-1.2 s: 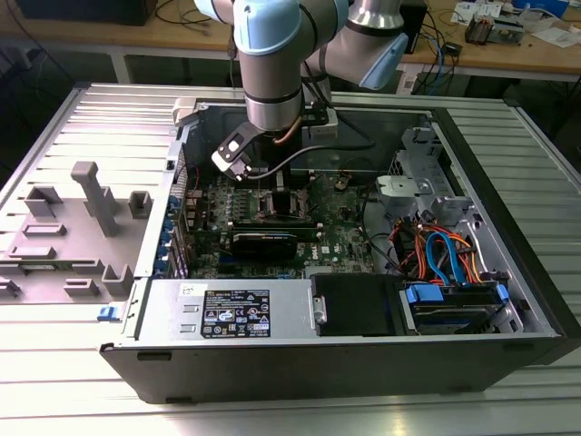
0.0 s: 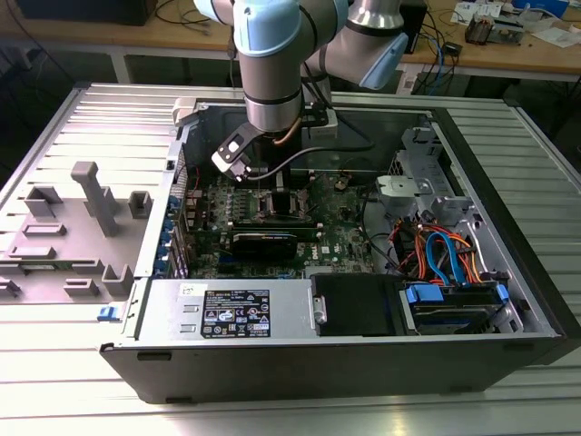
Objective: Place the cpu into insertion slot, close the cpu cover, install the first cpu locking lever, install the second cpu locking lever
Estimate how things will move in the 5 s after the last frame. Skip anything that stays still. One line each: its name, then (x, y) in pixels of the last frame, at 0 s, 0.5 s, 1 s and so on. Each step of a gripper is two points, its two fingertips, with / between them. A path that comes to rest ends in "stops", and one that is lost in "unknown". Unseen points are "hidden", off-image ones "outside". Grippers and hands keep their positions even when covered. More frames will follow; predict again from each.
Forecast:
gripper: (283, 215)/(281, 197) (283, 216)/(281, 198) (283, 216)/(282, 198) (283, 216)/(282, 198) (283, 216)/(283, 197) (283, 218)/(282, 194) (283, 216)/(282, 193) (284, 213)/(283, 189) (284, 206)/(283, 191) (284, 198)/(284, 195) (283, 196)/(283, 196)

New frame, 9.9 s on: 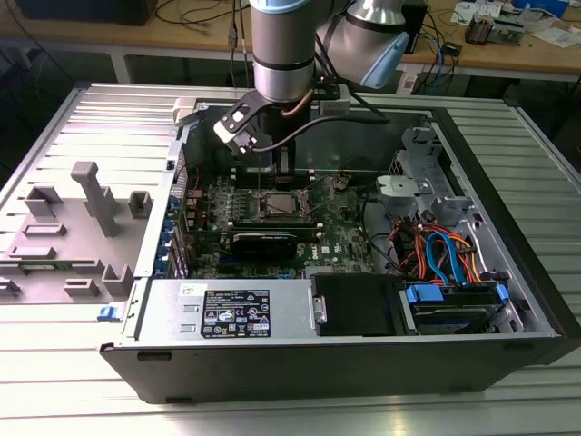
gripper: (283, 189)/(283, 189) (284, 189)/(284, 189) (286, 185)/(286, 185) (286, 181)/(286, 180) (286, 180)/(286, 180) stops

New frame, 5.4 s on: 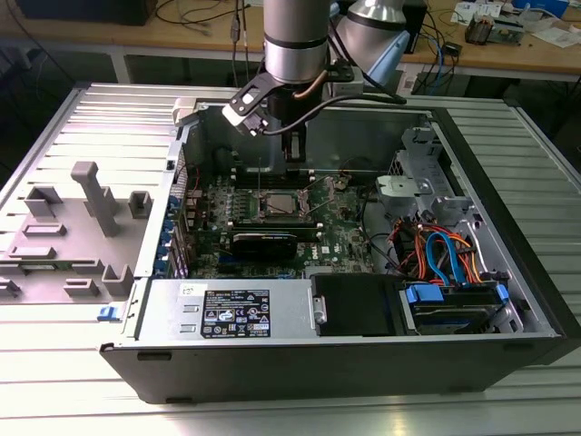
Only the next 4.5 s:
gripper: (292, 178)/(292, 178) (295, 178)/(295, 178) (298, 178)/(298, 178) (300, 178)/(300, 178) (302, 178)/(302, 178) (305, 178)/(305, 178) (307, 178)/(307, 178) (310, 178)/(310, 178) stops

